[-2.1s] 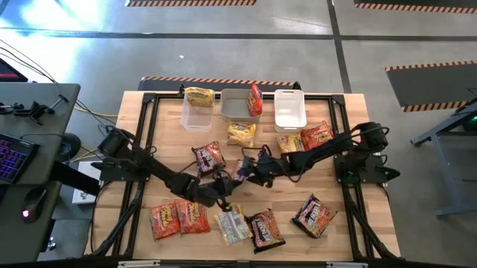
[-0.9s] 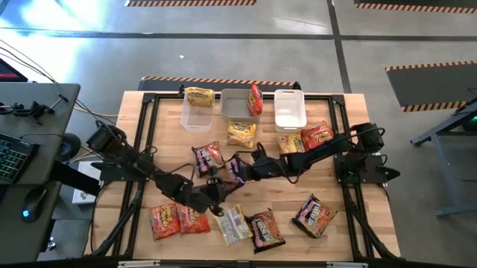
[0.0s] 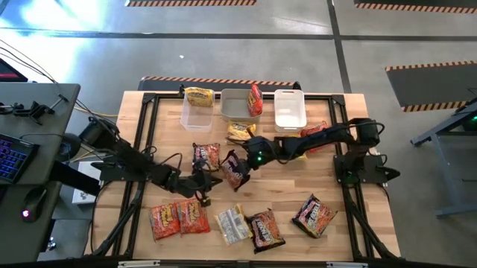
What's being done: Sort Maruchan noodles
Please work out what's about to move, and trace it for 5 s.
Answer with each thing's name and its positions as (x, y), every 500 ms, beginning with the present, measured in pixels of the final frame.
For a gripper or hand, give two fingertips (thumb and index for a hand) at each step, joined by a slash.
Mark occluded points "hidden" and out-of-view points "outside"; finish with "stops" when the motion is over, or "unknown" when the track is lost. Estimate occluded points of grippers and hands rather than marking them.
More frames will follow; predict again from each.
black and pink noodle packet: (234, 170) (227, 176) (225, 181) (218, 184) (219, 184) (219, 184) (218, 183) (217, 181) (234, 161) (262, 127) (281, 104)
robot's left gripper: (223, 181)/(223, 181) (223, 182)/(223, 182) (222, 182)/(222, 182) (213, 188)/(213, 188) (205, 186)/(205, 186) (206, 188)/(206, 188) (210, 191)/(210, 191) (211, 192)/(211, 192) (212, 189)/(212, 189) (216, 185)/(216, 186) (223, 175)/(223, 175)
robot's right gripper: (232, 171)/(238, 168) (226, 174)/(232, 171) (227, 180)/(232, 178) (226, 182)/(233, 180) (229, 184)/(236, 181) (224, 190)/(232, 187) (219, 184)/(226, 180) (221, 183)/(224, 180) (223, 174)/(223, 174) (254, 128)/(254, 127) (287, 97)/(287, 97)

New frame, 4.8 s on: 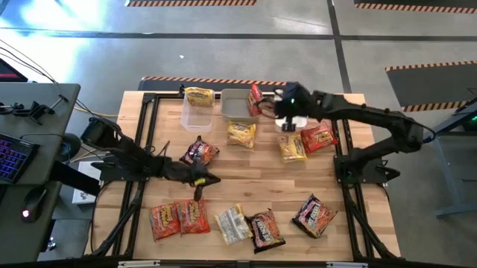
black and pink noodle packet: (279, 106) (285, 99) (289, 94) (287, 93) (284, 92) (282, 91) (282, 92) stops
human hand: outside outside (332, 246)/(330, 238) (330, 245)/(327, 236) (328, 243)/(323, 235) (326, 242)/(320, 234) (325, 244)/(320, 236) (324, 244)/(322, 236) (323, 243)/(321, 235) (320, 241)/(321, 233) (319, 243)/(320, 236)
robot's left gripper: (221, 181)/(221, 181) (224, 164)/(224, 164) (224, 155)/(224, 155) stops
robot's right gripper: (278, 105)/(278, 105) (294, 93)/(294, 93) (292, 94)/(292, 94) (287, 89)/(287, 89) (283, 91)/(283, 91) (282, 92)/(282, 92) (284, 92)/(284, 92) (287, 94)/(287, 94) (287, 95)/(287, 95) (286, 94)/(286, 89) (285, 93)/(285, 89)

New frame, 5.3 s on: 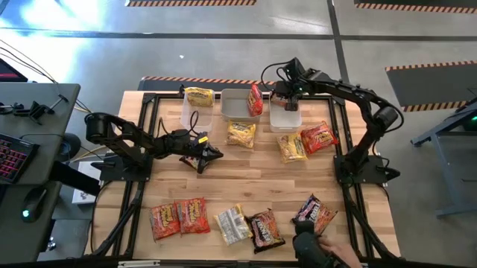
human hand: (320, 246)/(318, 238) (316, 243)/(314, 236) (311, 242)/(315, 234) (318, 261)/(321, 255) outside outside outside outside outside outside outside
robot's left gripper: (223, 156)/(223, 156) (223, 156)/(223, 156) (223, 156)/(223, 156) (223, 155)/(223, 156) (223, 151)/(223, 152) (221, 152)/(221, 152) (210, 177)/(209, 179) (201, 192)/(200, 198) (202, 201)/(201, 207) (199, 207)/(198, 209) (200, 206)/(200, 206)
robot's right gripper: (282, 93)/(282, 93) (280, 94)/(280, 94) (279, 92)/(280, 86) (280, 90)/(281, 88) (268, 102)/(268, 102) (268, 110)/(268, 110) (264, 123)/(264, 123) (263, 127)/(263, 127) stops

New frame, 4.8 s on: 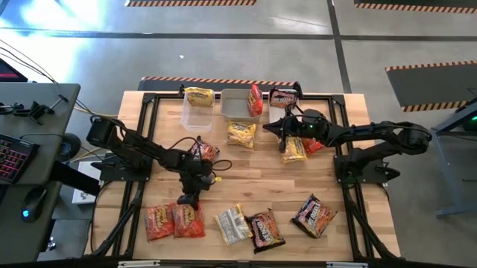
red noodle packet: (188, 220) (205, 199) (226, 172) (232, 161) (232, 161) (233, 161) (235, 157) (236, 156) (236, 140) (244, 105) (249, 94)
robot's left gripper: (197, 209)/(197, 210) (210, 190)/(210, 190) (228, 159)/(228, 160) (229, 151)/(229, 152) (229, 151)/(229, 152) (230, 151)/(230, 151) (231, 148)/(231, 148) (231, 146)/(231, 147) (225, 131)/(226, 137) (209, 115)/(211, 121) (209, 119)/(211, 126)
robot's right gripper: (263, 127)/(263, 126) (260, 139)/(261, 133) (249, 151)/(251, 141) (235, 155)/(238, 145) (234, 154)/(237, 144) (236, 155)/(238, 145) (231, 161)/(235, 153) (231, 157)/(233, 152) (232, 144)/(233, 142) (244, 95)/(247, 95) (249, 93)/(252, 93)

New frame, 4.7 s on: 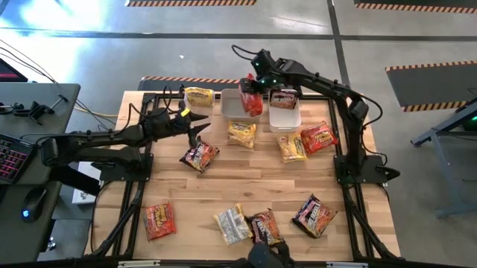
yellow noodle packet: (291, 147) (291, 147) (291, 147) (291, 147) (291, 147) (291, 147) (291, 147) (291, 147) (291, 147) (273, 157) (264, 167)
robot's left gripper: (208, 117)/(210, 123) (210, 121)/(211, 127) (210, 122)/(211, 128) (210, 122)/(211, 129) (210, 123)/(211, 129) (210, 123)/(211, 129) (209, 126)/(211, 132) (220, 143)/(221, 149) (229, 153)/(229, 159) (231, 153)/(231, 159) (239, 153)/(240, 158)
robot's right gripper: (249, 93)/(251, 93) (250, 93)/(253, 94) (250, 98)/(253, 98) (249, 100)/(253, 100) (245, 96)/(254, 95) (249, 83)/(252, 81) (238, 101)/(238, 101) (263, 132)/(263, 132) (291, 144)/(291, 144) (274, 158)/(274, 158) (266, 168)/(266, 168)

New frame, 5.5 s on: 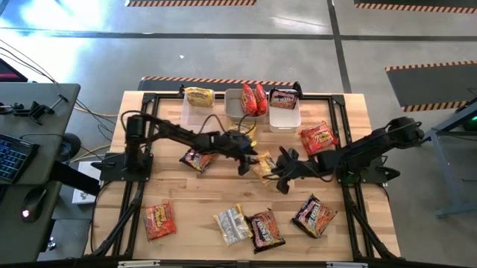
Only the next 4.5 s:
yellow noodle packet: (265, 167) (266, 168) (265, 177) (264, 173) (263, 171) (261, 169) (261, 166) (264, 162) (259, 161) (242, 161)
robot's left gripper: (258, 154)/(259, 161) (265, 155)/(266, 162) (265, 165)/(265, 166) (265, 160)/(265, 160) (265, 161)/(265, 161) (265, 160)/(265, 160) (266, 157)/(266, 157) (266, 153)/(266, 153) (245, 148)/(245, 150) (222, 146)/(222, 154)
robot's right gripper: (271, 171)/(271, 171) (271, 170)/(271, 170) (271, 168)/(271, 168) (276, 172)/(276, 172) (273, 178)/(277, 171) (264, 179)/(268, 171) (258, 175)/(262, 167) (262, 169)/(264, 166) (259, 169)/(260, 166) (247, 168)/(248, 164)

